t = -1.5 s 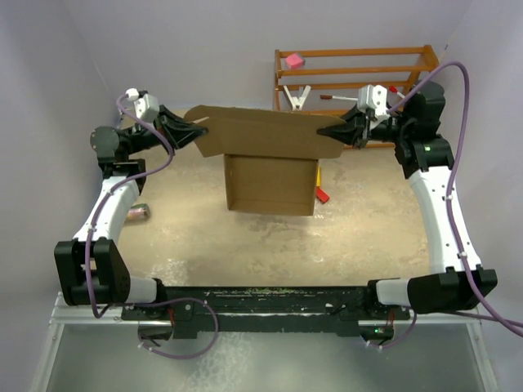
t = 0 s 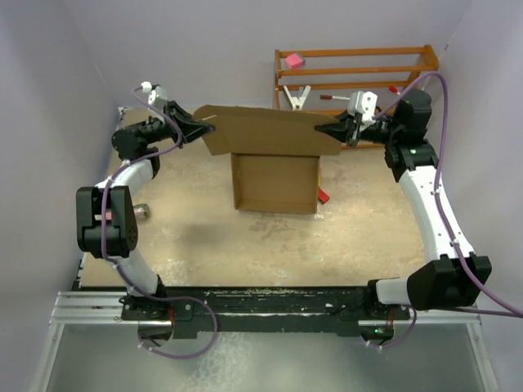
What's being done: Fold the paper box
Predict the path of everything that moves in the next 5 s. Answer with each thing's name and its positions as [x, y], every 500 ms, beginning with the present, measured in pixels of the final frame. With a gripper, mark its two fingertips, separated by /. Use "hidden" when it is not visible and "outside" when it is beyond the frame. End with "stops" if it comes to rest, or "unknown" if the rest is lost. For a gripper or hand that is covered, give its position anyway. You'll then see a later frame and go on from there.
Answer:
brown cardboard box: [271, 156] [269, 156] [266, 156] [265, 156] [263, 158] [258, 160] [260, 152] stops
robot's left gripper: [214, 126]/[214, 126] [212, 126]/[212, 126] [211, 125]/[211, 125] [210, 124]/[210, 124] [206, 123]/[206, 123] [200, 123]/[200, 123] stops
robot's right gripper: [315, 125]/[315, 125] [316, 125]/[316, 125] [316, 129]/[316, 128] [316, 125]/[316, 125] [315, 137]/[315, 137] [315, 136]/[315, 135] [314, 125]/[314, 125] stops

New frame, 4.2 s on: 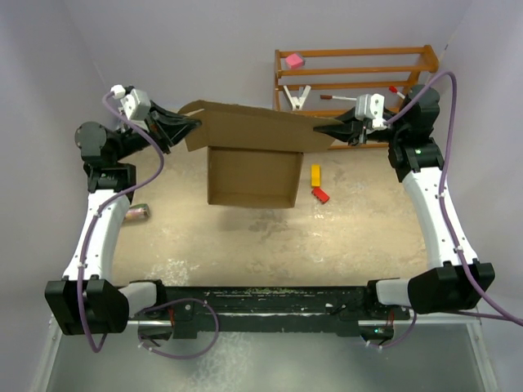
robot's right gripper: [313, 126]/[313, 126] [313, 126]/[313, 126] [313, 126]/[313, 126] [313, 126]/[313, 126] [313, 125]/[313, 124] [314, 120]/[314, 120] [314, 116]/[314, 116] stops

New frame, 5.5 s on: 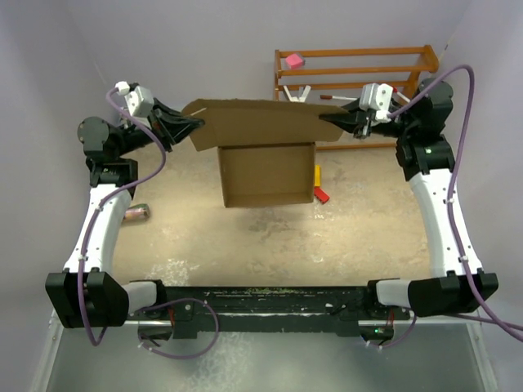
brown cardboard box: [266, 149] [265, 152] [264, 157] [265, 158] [266, 162] [266, 140] [271, 150] [268, 145] [268, 143] [268, 144] [268, 148]
robot's left gripper: [203, 119]/[203, 119] [204, 120]/[204, 120] [207, 124]/[207, 124] [208, 125]/[208, 125] [209, 136]/[209, 136] [207, 121]/[207, 121] [208, 123]/[208, 123] [206, 123]/[206, 123] [204, 122]/[204, 122] [205, 124]/[205, 124] [207, 129]/[207, 129]
robot's right gripper: [321, 113]/[321, 113] [318, 127]/[318, 127] [315, 125]/[315, 125] [314, 129]/[314, 129] [315, 127]/[315, 127] [311, 103]/[311, 103] [314, 111]/[314, 110] [310, 112]/[310, 112] [309, 101]/[309, 100] [309, 101]/[309, 101] [307, 112]/[307, 112]

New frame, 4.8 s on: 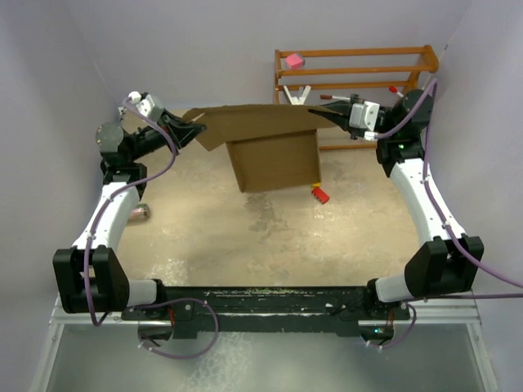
brown cardboard box: [268, 144] [268, 149] [271, 140] [274, 118] [257, 100] [234, 154] [238, 150] stops
robot's left gripper: [206, 126]/[206, 126] [207, 129]/[208, 130] [204, 129]/[209, 136] [188, 122]/[201, 132] [187, 143]/[200, 152] [180, 153]/[196, 162] [188, 163]/[201, 168] [189, 164]/[202, 169] [190, 166]/[203, 171] [193, 177]/[205, 177] [191, 182]/[203, 181]
robot's right gripper: [308, 108]/[308, 107] [307, 115]/[307, 114] [307, 110]/[307, 110] [308, 88]/[308, 88] [291, 77]/[292, 76] [247, 128]/[261, 100] [268, 151]/[276, 119] [278, 181]/[268, 144] [276, 178]/[276, 146] [292, 184]/[306, 158] [283, 176]/[284, 150]

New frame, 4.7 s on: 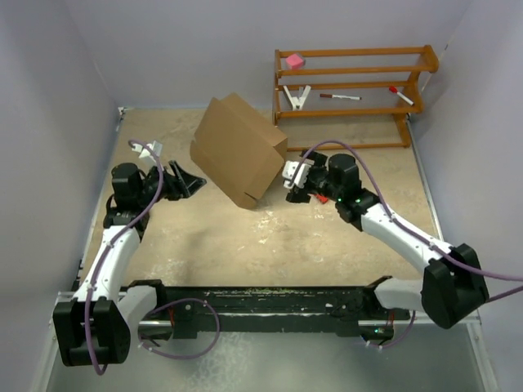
brown cardboard box: [238, 150] [238, 150] [230, 146] [217, 149] [218, 196] [222, 214] stops
robot's left gripper: [192, 181]/[205, 180] [191, 183]/[204, 182] [191, 186]/[203, 185] [165, 165]/[184, 167] [178, 172]/[194, 170] [187, 176]/[199, 167] [187, 178]/[200, 169] [188, 177]/[201, 169] [188, 176]/[201, 169] [190, 175]/[203, 171] [191, 176]/[205, 174]
robot's right gripper: [290, 184]/[300, 155] [283, 182]/[278, 160] [263, 171]/[262, 168] [238, 138]/[239, 138] [228, 152]/[235, 134] [222, 158]/[228, 141] [229, 154]/[232, 139] [231, 158]/[233, 143] [236, 161]/[234, 147] [255, 176]/[241, 149] [263, 192]/[246, 162]

